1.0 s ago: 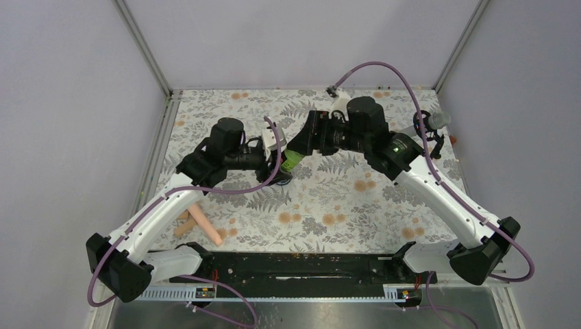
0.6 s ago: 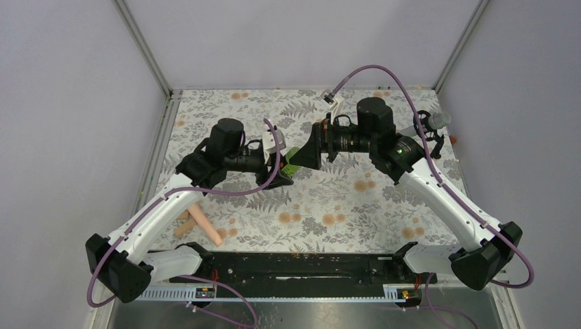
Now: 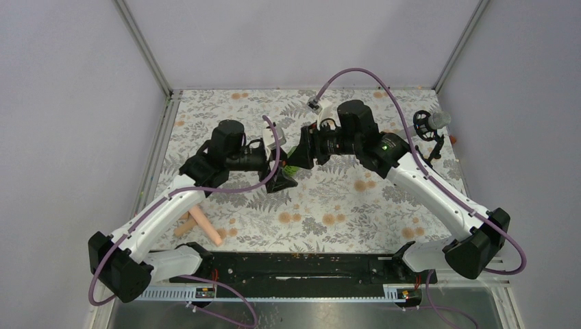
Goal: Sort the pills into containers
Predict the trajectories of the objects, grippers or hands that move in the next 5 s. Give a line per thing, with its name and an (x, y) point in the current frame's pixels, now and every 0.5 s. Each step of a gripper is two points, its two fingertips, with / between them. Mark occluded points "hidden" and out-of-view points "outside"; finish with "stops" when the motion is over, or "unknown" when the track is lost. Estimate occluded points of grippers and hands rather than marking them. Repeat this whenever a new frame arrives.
green pill bottle: (292, 163) (336, 166) (348, 172) stops
robot's left gripper: (291, 160)/(298, 183) (248, 142)/(273, 147) (252, 156)/(276, 153) (267, 163)/(291, 160) (272, 168)/(296, 165) (270, 169)/(289, 165) (267, 172)/(271, 170) (264, 177)/(267, 176) stops
robot's right gripper: (287, 161)/(297, 155) (333, 165)/(348, 163) (338, 168)/(358, 166) (336, 159)/(362, 158) (331, 155)/(357, 154) (316, 156)/(333, 154) (294, 168)/(299, 167) (290, 166)/(294, 165) (288, 167)/(291, 165) (275, 173)/(285, 169) (272, 173)/(280, 171)

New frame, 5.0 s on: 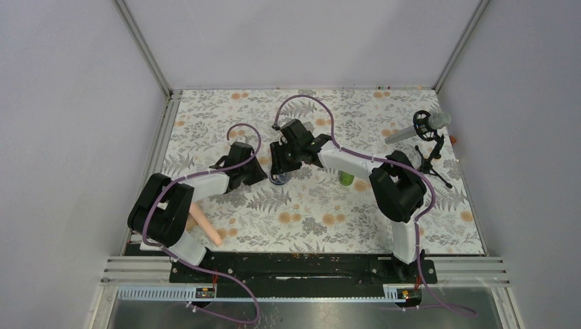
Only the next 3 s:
robot's left gripper: (265, 176)/(266, 176) (265, 178)/(266, 177) (263, 169)/(268, 167) (268, 173)/(271, 171) (252, 165)/(271, 159) (209, 143)/(235, 140) (179, 178)/(204, 175)
robot's right gripper: (272, 173)/(280, 171) (274, 175)/(281, 174) (287, 165)/(297, 164) (299, 167)/(310, 166) (306, 156)/(321, 155) (382, 137)/(414, 141) (483, 165)/(514, 179)

